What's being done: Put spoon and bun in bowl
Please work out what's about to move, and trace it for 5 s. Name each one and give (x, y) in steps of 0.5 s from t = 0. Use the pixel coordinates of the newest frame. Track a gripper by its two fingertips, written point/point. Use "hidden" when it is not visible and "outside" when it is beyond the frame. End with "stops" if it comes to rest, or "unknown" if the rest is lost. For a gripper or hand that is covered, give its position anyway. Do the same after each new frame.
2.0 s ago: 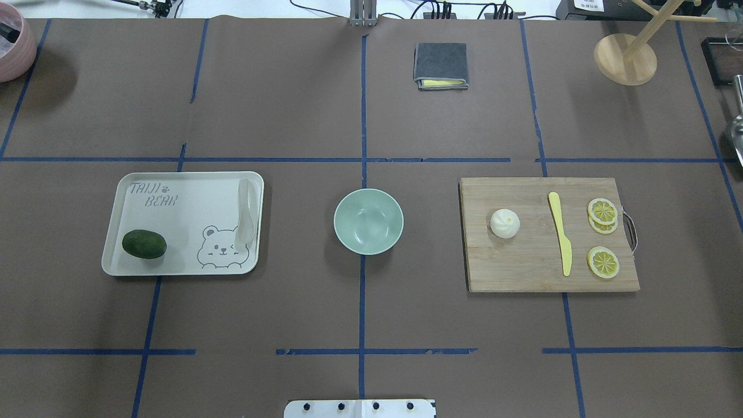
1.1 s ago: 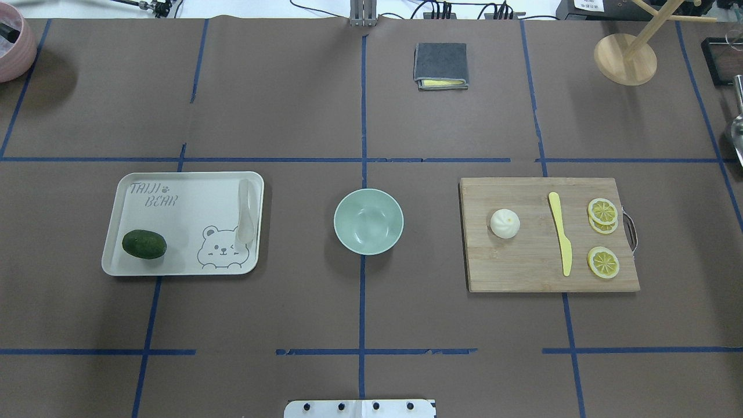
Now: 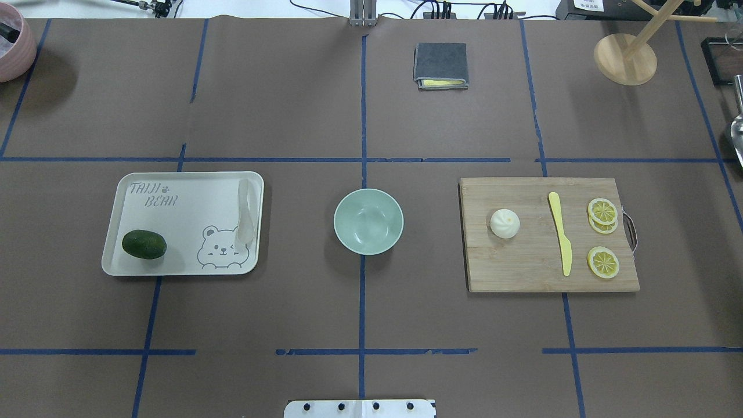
white ceramic spoon: (245, 217) (245, 217) (245, 217) (245, 217) (245, 217) (245, 217) (245, 214) (249, 205) (317, 191) (368, 195) (368, 208)
robot's left gripper: outside (74, 109)/(108, 128) (159, 154)/(200, 157) (214, 189)/(254, 189) (228, 205)/(258, 202) (238, 205)/(259, 204) (247, 204)/(250, 203) (260, 192)/(263, 192) (318, 175)/(321, 173) (360, 194)/(362, 192) (358, 204)/(367, 199)

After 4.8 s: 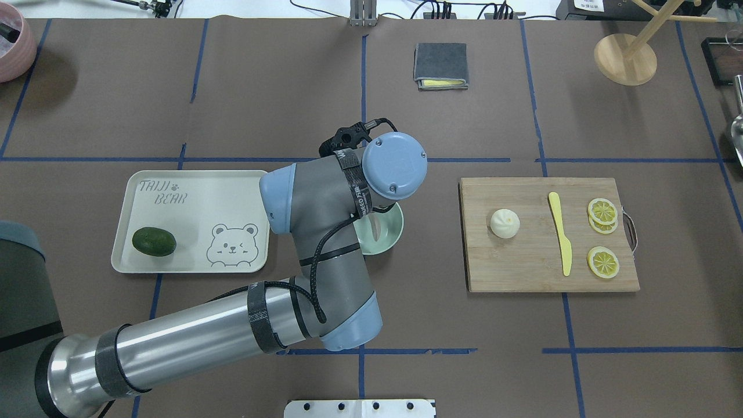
white bun: (504, 223) (504, 223) (504, 223) (504, 223) (504, 223) (504, 223) (504, 223) (504, 223) (504, 223) (502, 224) (481, 216)
robot's left gripper: (362, 202)/(365, 200) (347, 206)/(370, 196) (254, 154)/(305, 157) (71, 58)/(117, 87) outside outside outside stops
robot's right gripper: outside outside outside outside (707, 144)/outside (612, 173)/(654, 162) (517, 195)/(558, 186) (490, 209)/(527, 200) (493, 215)/(521, 208) (501, 215)/(501, 215) (484, 208)/(485, 208)

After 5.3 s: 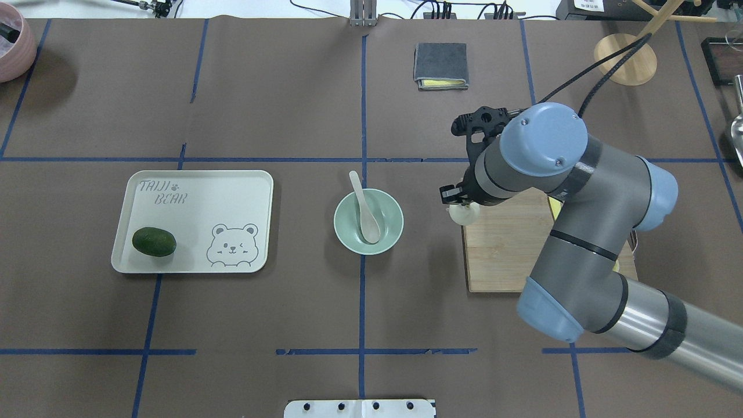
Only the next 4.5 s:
white bun: (464, 210) (421, 215) (378, 221) (359, 224) stops
robot's right gripper: (459, 199)/(460, 199) (379, 189)/(380, 189) (354, 206)/(355, 206) (346, 207)/(369, 206) (387, 163)/(434, 157) (546, 144)/(589, 126) (741, 160)/outside outside outside outside

